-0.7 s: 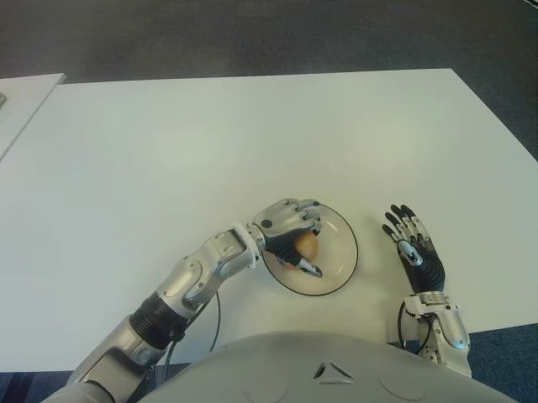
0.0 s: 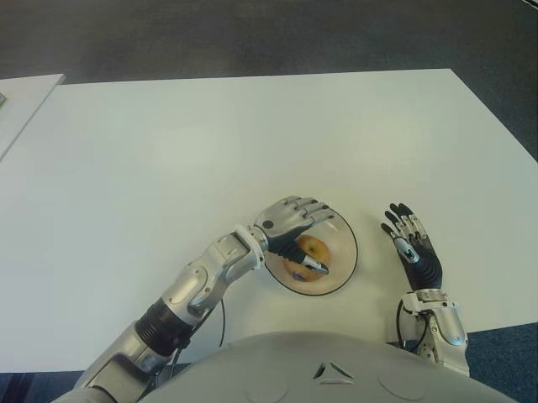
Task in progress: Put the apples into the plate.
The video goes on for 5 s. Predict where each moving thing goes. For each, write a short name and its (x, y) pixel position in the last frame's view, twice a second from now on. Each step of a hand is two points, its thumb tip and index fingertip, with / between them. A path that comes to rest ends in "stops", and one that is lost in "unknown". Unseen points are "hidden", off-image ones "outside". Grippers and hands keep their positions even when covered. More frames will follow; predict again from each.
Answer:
left robot hand: (327, 272)/(333, 216) (303, 237)/(298, 194) (279, 201)/(264, 171) (240, 174)/(225, 159) (220, 182)/(209, 169) (224, 193)/(214, 179) (229, 204)/(219, 187) (224, 208)/(219, 186) (230, 207)/(224, 186) (235, 224)/(232, 203) (240, 231)/(236, 211)
right robot hand: (396, 239)/(400, 204) (392, 239)/(397, 204) (389, 239)/(395, 203) (385, 239)/(388, 202) (388, 236)/(388, 199) (389, 235)/(388, 199) (389, 234)/(391, 199) (389, 234)/(391, 199) (387, 238)/(388, 200) (387, 236)/(385, 202) (383, 238)/(384, 206)

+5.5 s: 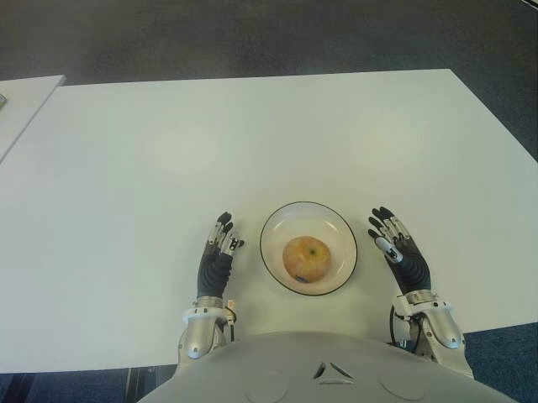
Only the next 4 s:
left robot hand: (235, 233)/(227, 213) (234, 233)/(226, 213) (231, 232)/(223, 211) (228, 232)/(224, 211) (222, 228)/(216, 203) (216, 225)/(211, 201) (215, 222)/(209, 200) (215, 220)/(209, 199) (217, 217)/(211, 196)
right robot hand: (377, 239)/(382, 207) (373, 237)/(376, 206) (365, 235)/(366, 202) (353, 231)/(354, 198) (342, 226)/(348, 190) (341, 220)/(351, 183) (345, 222)/(356, 186) (349, 225)/(361, 190) (351, 223)/(363, 190)

